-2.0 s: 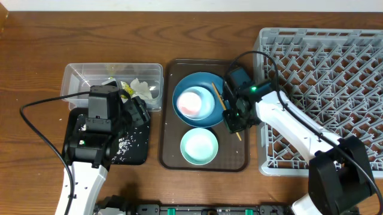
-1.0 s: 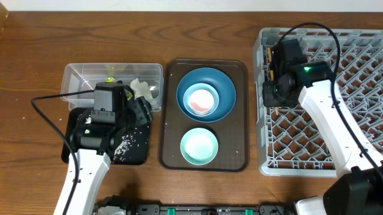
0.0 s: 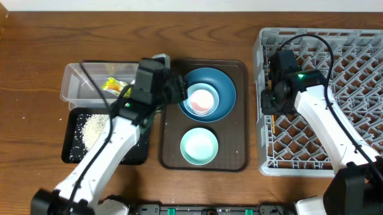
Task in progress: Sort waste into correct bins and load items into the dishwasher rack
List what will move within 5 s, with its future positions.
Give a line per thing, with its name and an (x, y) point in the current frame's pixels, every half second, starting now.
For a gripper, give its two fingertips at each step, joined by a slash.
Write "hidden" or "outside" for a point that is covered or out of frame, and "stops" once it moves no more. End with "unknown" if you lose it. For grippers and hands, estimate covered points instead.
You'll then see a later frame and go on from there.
pink cup: (202, 101) (202, 101) (200, 101) (199, 99) (206, 99) (214, 100) (216, 100) (218, 96) (238, 75) (266, 58) (288, 52)
robot's left gripper: (171, 85)/(188, 81) (185, 99)/(199, 98) (187, 103)/(192, 102) (189, 102)/(189, 102) (189, 85)/(190, 85) (202, 92)/(202, 92) (203, 93)/(203, 93) (203, 93)/(203, 94) (189, 76)/(196, 80) (155, 91)/(170, 85) (157, 98)/(175, 92)
robot's right gripper: (267, 108)/(278, 108) (267, 108)/(278, 108) (266, 108)/(278, 108) (266, 110)/(279, 110) (236, 102)/(259, 89) (226, 118)/(234, 86) (222, 126)/(224, 92) (220, 116)/(221, 94) (224, 95)/(233, 78) (269, 68)/(289, 66) (293, 64)/(311, 68)

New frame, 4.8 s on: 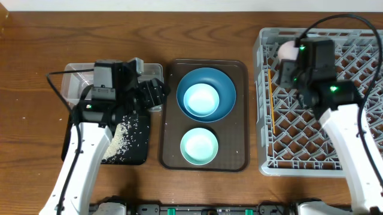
pink cup: (289, 53) (286, 52) (282, 52) (279, 51) (275, 58) stops
robot's left gripper: (153, 96)/(170, 89) (164, 100)/(182, 95) (166, 102)/(184, 97) (166, 101)/(183, 97) (165, 101)/(183, 96) (155, 90)/(179, 85) stops
robot's right gripper: (285, 67)/(304, 69) (293, 54)/(310, 58) (280, 56)/(295, 59) (276, 59)/(291, 62) (273, 59)/(294, 63) (268, 66)/(290, 71) (226, 80)/(242, 79) (208, 95)/(219, 91) (214, 97)/(220, 95) (216, 95)/(216, 95) (255, 49)/(255, 49)

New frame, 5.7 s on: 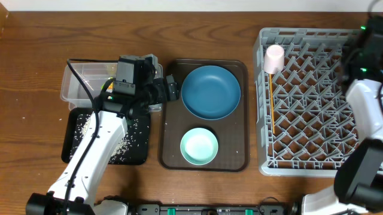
light blue bowl: hidden (381, 80) (355, 70) stops
robot's left gripper: (155, 91)/(179, 85) (155, 91)/(179, 85) (155, 91)/(179, 85) (155, 91)/(179, 85) (155, 90)/(179, 85) (155, 91)/(179, 85) (138, 86)/(163, 78) (84, 91)/(107, 74) stops
robot's right gripper: outside outside (345, 51)/(358, 46) (310, 61)/(330, 56) (273, 50)/(291, 51) (219, 88)/(236, 87) (186, 116)/(201, 109) (176, 141)/(191, 130) (176, 170)/(187, 156) (184, 167)/(189, 161) (190, 164)/(194, 160)

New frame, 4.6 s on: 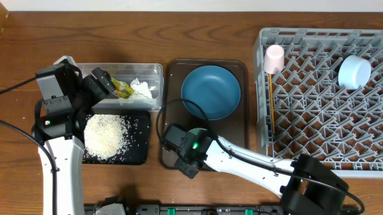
mint green bowl: (199, 146) (200, 145) (199, 144) (224, 126) (256, 103) (272, 94) (278, 95) (283, 95) (285, 99) (285, 105) (285, 106)
robot's right gripper: (186, 166)/(191, 160) (191, 164)/(194, 161) (191, 159)/(191, 159) (208, 115)/(208, 115) (261, 96)/(261, 96) (278, 98)/(278, 98) (282, 90)/(282, 90) (284, 97)/(284, 97) (301, 105)/(303, 111) (300, 97)/(306, 99) (284, 103)/(287, 103)

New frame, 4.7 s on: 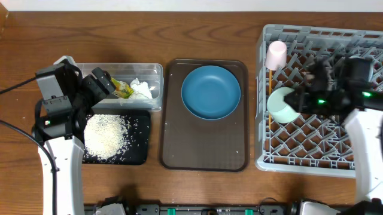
mint green bowl: (285, 105) (285, 107) (285, 109) (285, 109) (285, 109) (286, 110) (287, 112) stops
robot's right gripper: (283, 99)/(286, 99) (294, 107)/(298, 108) (277, 98)/(283, 99) (260, 90)/(269, 91) (258, 99)/(263, 99) (260, 104)/(262, 104) (261, 107)/(263, 108) (258, 105)/(269, 105) (247, 81)/(260, 80) (240, 76)/(252, 75) (234, 92)/(238, 91)

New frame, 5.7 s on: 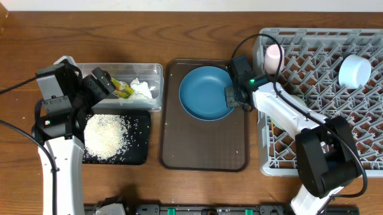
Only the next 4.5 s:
dark blue plate: (208, 93) (208, 97) (208, 98) (219, 91) (237, 80) (254, 68) (292, 81) (343, 109) (382, 132) (382, 135)
robot's right gripper: (235, 98)/(238, 97) (236, 98)/(237, 98) (236, 98)/(237, 98) (236, 99)/(238, 100) (238, 101)/(238, 101) (259, 79)/(259, 79) (382, 92)/(382, 92) outside outside outside

